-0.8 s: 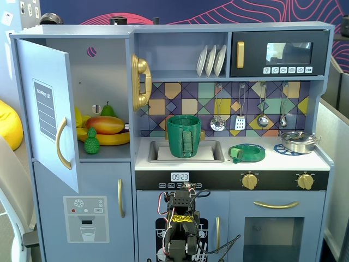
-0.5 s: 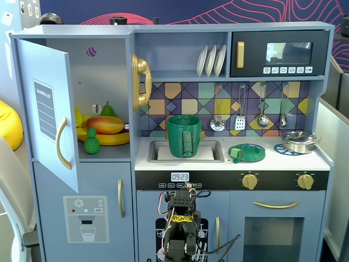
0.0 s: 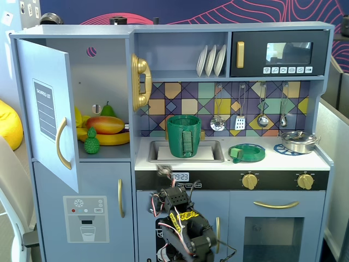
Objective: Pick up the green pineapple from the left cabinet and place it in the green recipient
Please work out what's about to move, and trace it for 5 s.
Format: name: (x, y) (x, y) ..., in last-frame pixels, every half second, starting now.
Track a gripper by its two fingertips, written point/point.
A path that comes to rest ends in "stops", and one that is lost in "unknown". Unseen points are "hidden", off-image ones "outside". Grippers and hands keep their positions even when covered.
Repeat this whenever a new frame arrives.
green toy pineapple: (92, 142) (92, 142) (92, 142) (92, 142) (92, 142) (92, 142) (92, 142) (93, 140) (103, 137) (142, 122) hidden
gripper: (158, 209)/(158, 209) (127, 166)/(115, 170) (117, 145)/(100, 153) (106, 139)/(88, 146) (100, 137)/(82, 143) (98, 136)/(80, 143) (97, 133)/(79, 139) (97, 135)/(92, 137) (100, 131)/(95, 135) (148, 113)/(143, 116) (179, 104)/(174, 105)

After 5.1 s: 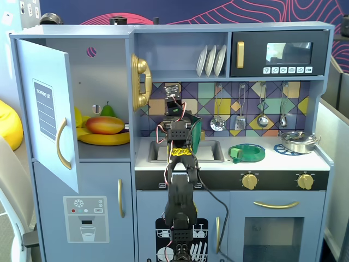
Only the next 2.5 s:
gripper: (182, 105)/(176, 107) (184, 107)/(179, 108) (188, 107)/(174, 108) (187, 103)/(169, 104) (187, 166)/(172, 165) (188, 225)/(176, 222)

